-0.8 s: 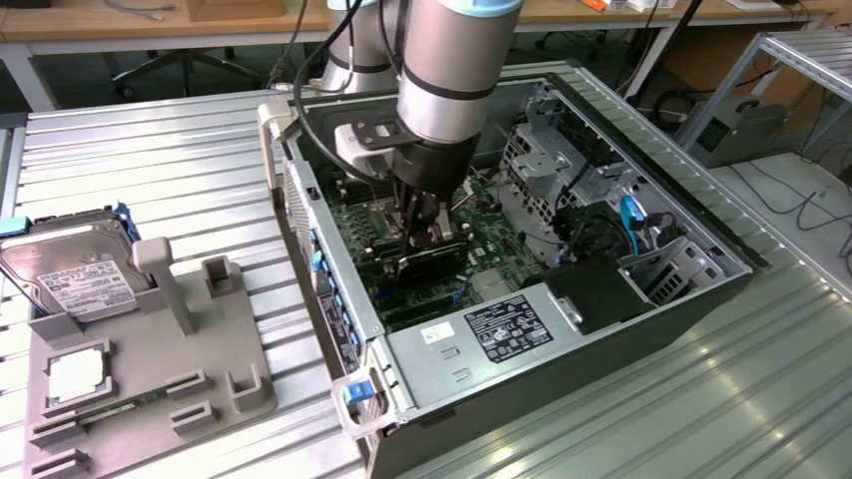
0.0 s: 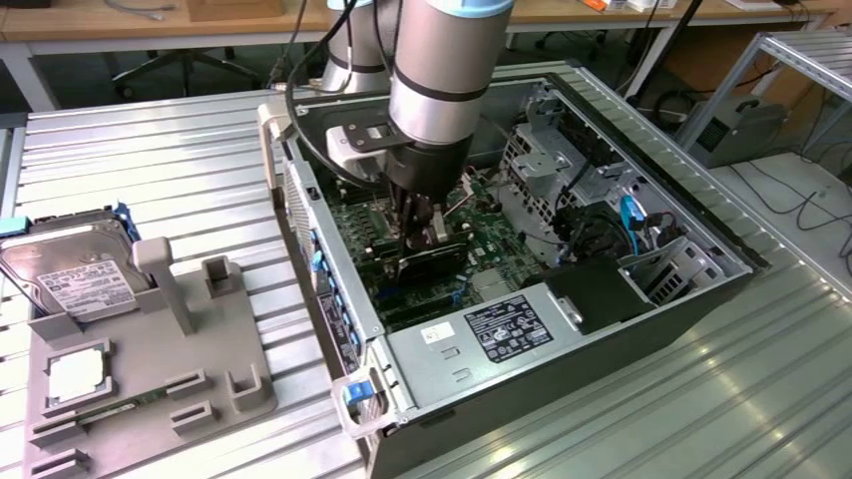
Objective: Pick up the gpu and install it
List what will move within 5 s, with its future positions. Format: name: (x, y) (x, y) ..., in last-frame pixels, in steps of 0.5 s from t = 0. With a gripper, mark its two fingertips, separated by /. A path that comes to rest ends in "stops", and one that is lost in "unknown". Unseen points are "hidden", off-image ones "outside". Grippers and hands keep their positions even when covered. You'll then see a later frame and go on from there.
gripper: (404, 252)/(404, 252) (403, 253)/(403, 253) (402, 253)/(403, 253) (402, 253)/(403, 253) (403, 251)/(403, 252) (404, 247)/(404, 247) (405, 237)/(406, 237) (407, 228)/(407, 228) (407, 226)/(408, 227) (414, 224)/(414, 224) (428, 218)/(429, 218)

